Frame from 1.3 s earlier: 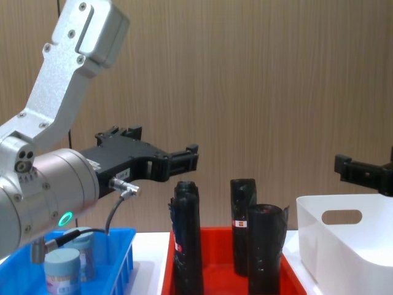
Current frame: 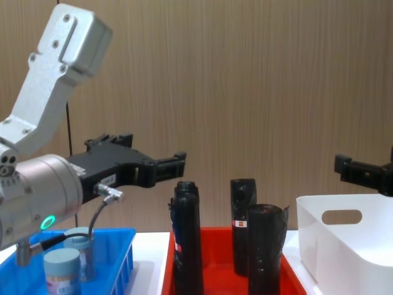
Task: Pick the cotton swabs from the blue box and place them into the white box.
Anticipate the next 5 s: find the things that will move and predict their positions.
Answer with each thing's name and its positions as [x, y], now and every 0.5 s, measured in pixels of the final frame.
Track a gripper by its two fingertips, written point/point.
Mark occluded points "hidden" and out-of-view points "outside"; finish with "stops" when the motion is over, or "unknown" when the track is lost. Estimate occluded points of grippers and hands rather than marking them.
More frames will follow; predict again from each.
cotton swab jar with blue lid: [63, 278] [63, 278] [63, 278] [63, 278] [63, 278] [63, 278] [63, 278] [63, 278] [65, 278] [68, 273] [77, 242]
left gripper: [128, 140]/[182, 158] [96, 165]/[151, 180] [65, 191]/[120, 202] [38, 215]/[93, 222] [31, 230]/[83, 234] [32, 241]/[83, 244] [36, 250]/[85, 254] [43, 258]/[89, 263] [59, 261]/[93, 265] [66, 256]/[93, 260] [73, 227]/[101, 231]

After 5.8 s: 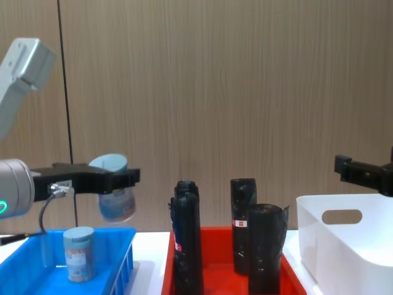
cotton swab jar with blue lid: [114, 188] [142, 175] [170, 174] [191, 178] [203, 180] stops
left gripper: [111, 170]/[136, 175] [144, 156]/[164, 160] [170, 154]/[189, 158] [191, 156]/[209, 160] [202, 156]/[219, 160] [204, 156]/[221, 160] stops
right gripper: [339, 163]/[392, 153] [339, 163]/[392, 153] [339, 163]/[392, 153] [339, 163]/[392, 153] [337, 163]/[392, 152] [328, 164]/[381, 148] [310, 163]/[356, 142] [292, 165]/[329, 143] [271, 175]/[302, 151] [245, 191]/[276, 165] [225, 202]/[254, 175]

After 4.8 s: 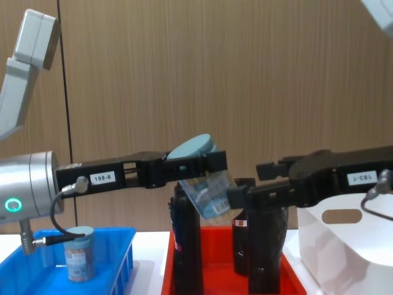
cotton swab jar with blue lid: [206, 179] [206, 179] [206, 179] [206, 179] [205, 178] [206, 176] [227, 173] [267, 171] [309, 170] [352, 169] [372, 225]
right gripper: [232, 198]/[261, 171] [216, 209]/[244, 181] [204, 215]/[233, 187] [196, 213]/[224, 187] [192, 207]/[214, 188] [194, 204]/[213, 190] [217, 200]/[235, 187] [257, 196]/[275, 185] [300, 194]/[319, 184] [342, 191]/[364, 183] [360, 198]/[388, 185]

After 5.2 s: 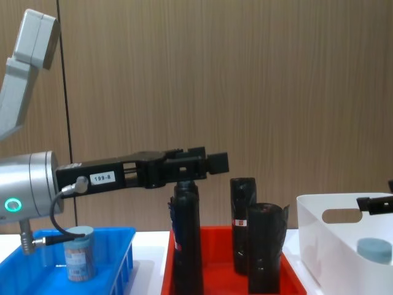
left gripper: [201, 154]/[224, 163] [201, 154]/[224, 163] [199, 160]/[228, 171] [197, 166]/[232, 179] [189, 167]/[230, 183] [178, 163]/[223, 180] [164, 154]/[214, 172] [149, 141]/[203, 160] [138, 132]/[194, 151] stops
right gripper: [361, 203]/[392, 186] [357, 199]/[391, 179] [347, 197]/[384, 177] [337, 193]/[379, 174] [334, 179]/[383, 165] [337, 167]/[391, 156] [339, 163]/[392, 153] [339, 163]/[392, 153] [339, 163]/[392, 153] [338, 165]/[392, 155] [325, 179]/[378, 169]

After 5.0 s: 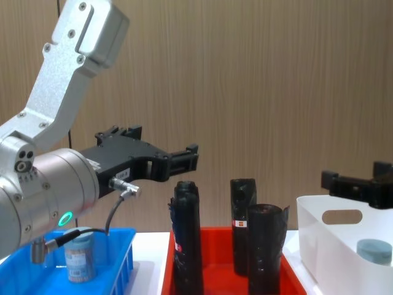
black garbage bag roll: [266, 258] [266, 258] [266, 258] [266, 258] [266, 258] [266, 257] [266, 256] [271, 220] [275, 184] [294, 166] [322, 159]
right gripper: [325, 179]/[378, 169] [299, 196]/[348, 183] [274, 212]/[318, 198] [259, 221]/[303, 206] [251, 227]/[293, 212] [246, 228]/[281, 215] [244, 224]/[269, 216] [252, 184]/[276, 177] [259, 144]/[282, 139] [279, 126]/[302, 121] [306, 121]/[331, 117]

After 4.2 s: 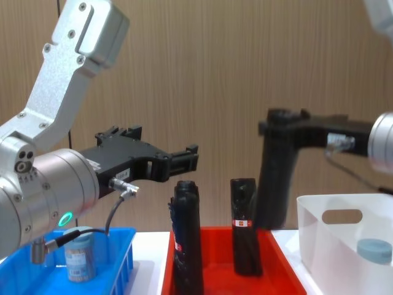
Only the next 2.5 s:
black garbage bag roll: [277, 170] [305, 163] [333, 156] [351, 165] [337, 206] [351, 236]
right gripper: [262, 128]/[285, 124] [290, 124]/[314, 120] [317, 119]/[343, 116] [339, 118]/[369, 114] [335, 128]/[377, 118] [336, 129]/[381, 118]

